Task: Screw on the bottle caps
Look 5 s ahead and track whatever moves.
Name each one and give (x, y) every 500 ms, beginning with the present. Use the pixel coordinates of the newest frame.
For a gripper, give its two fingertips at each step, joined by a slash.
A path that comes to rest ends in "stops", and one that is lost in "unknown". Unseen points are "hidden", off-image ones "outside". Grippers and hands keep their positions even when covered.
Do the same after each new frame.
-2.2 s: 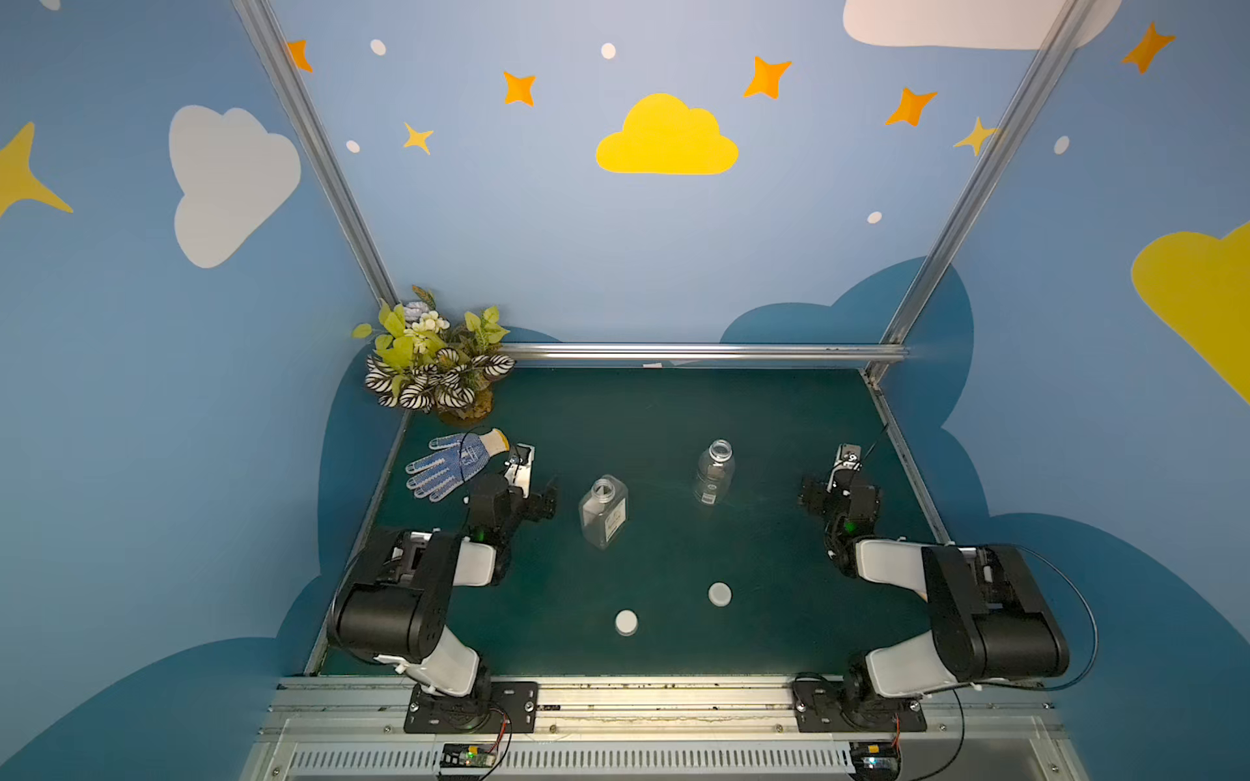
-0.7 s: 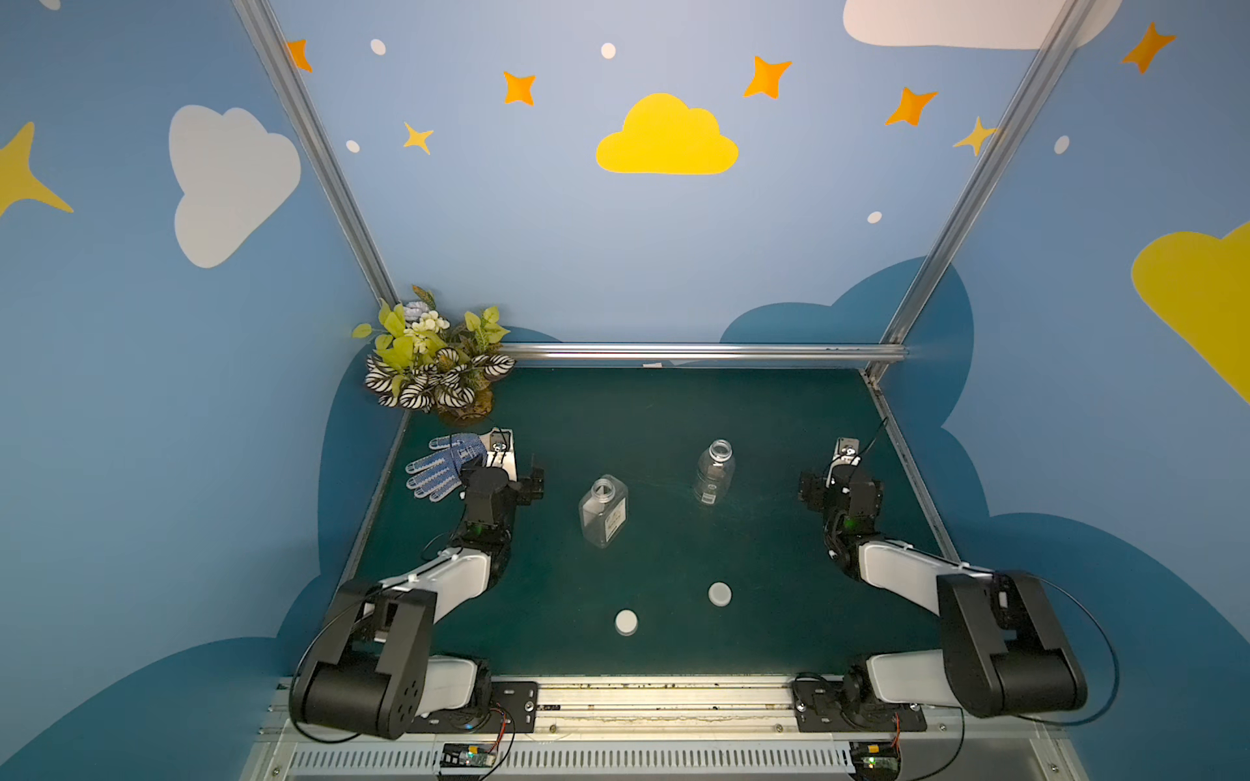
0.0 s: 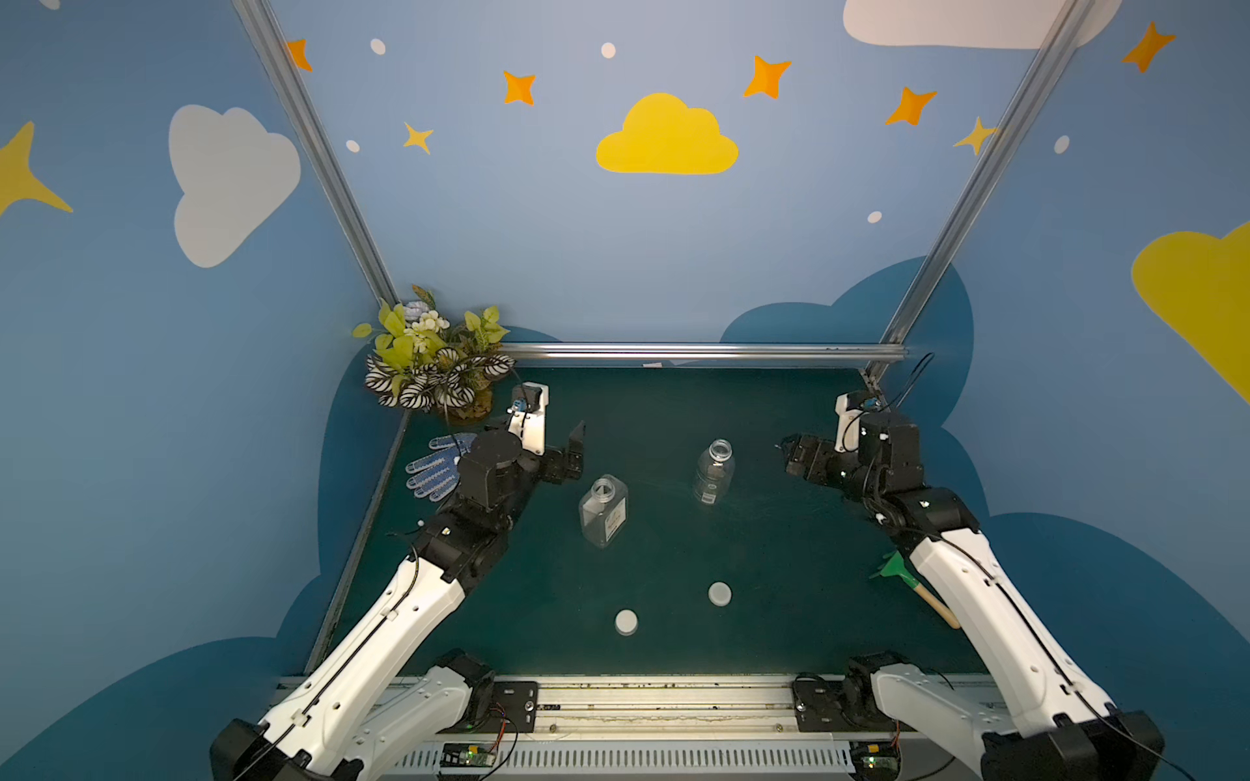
square clear plastic bottle: (603, 510) (603, 510) (603, 510) (603, 510) (603, 510) (603, 510) (606, 511) (612, 515) (633, 530) (659, 546) (665, 548)
left gripper: (584, 422)/(572, 433) (678, 500)/(666, 514) (732, 525)/(719, 537) (685, 527)/(686, 538) (639, 529)/(652, 538) (592, 531)/(619, 539) (593, 521)/(623, 530) (598, 517)/(629, 528) (619, 528)/(646, 544) (643, 542)/(666, 565) (648, 544)/(669, 568)
right gripper: (783, 461)/(777, 443) (768, 502)/(762, 486) (775, 531)/(768, 514) (760, 543)/(753, 527) (744, 555)/(738, 541) (728, 566)/(723, 555) (720, 570)/(715, 558) (715, 571)/(710, 560) (713, 574)/(707, 564) (694, 600)/(691, 589) (660, 640)/(661, 626)

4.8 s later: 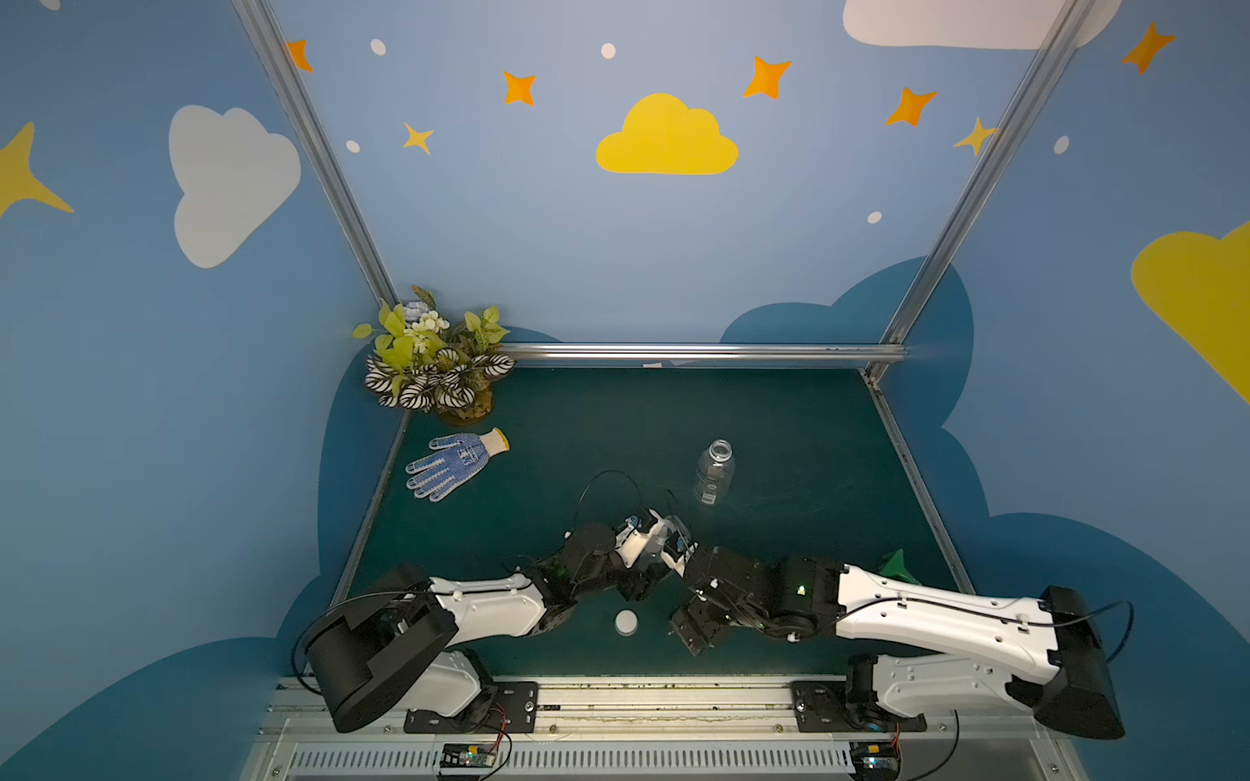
square clear plastic bottle: (666, 549) (663, 546) (658, 544) (654, 541) (653, 538) (641, 528) (622, 518) stops
left gripper: (648, 545)/(670, 568) (646, 543)/(668, 566) (642, 541)/(665, 563) (639, 539)/(662, 560) (637, 536)/(661, 556) (625, 528)/(650, 545) (605, 521)/(633, 534) stops
right gripper: (670, 631)/(670, 617) (655, 643)/(657, 629) (646, 649)/(650, 634) (637, 654)/(643, 638) (633, 655)/(640, 638) (632, 653)/(640, 636) (621, 640)/(635, 624) (610, 631)/(627, 616) (609, 628)/(626, 614) (626, 626)/(642, 611) (636, 624)/(652, 608)

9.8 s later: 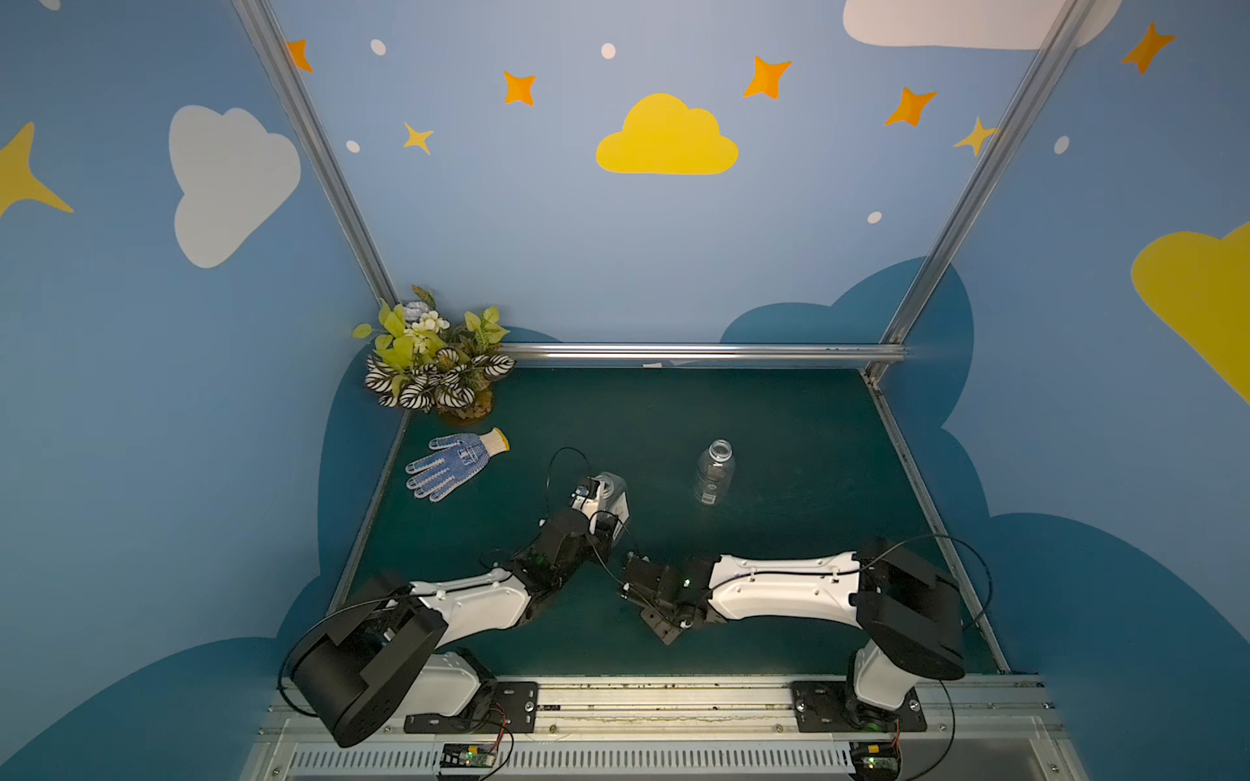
right gripper: (639, 617)/(654, 601) (640, 619)/(655, 604) (641, 621)/(656, 606) (641, 623)/(656, 608) (645, 623)/(661, 607) (671, 604)/(684, 588) (665, 612)/(679, 597) (653, 621)/(669, 605) stops

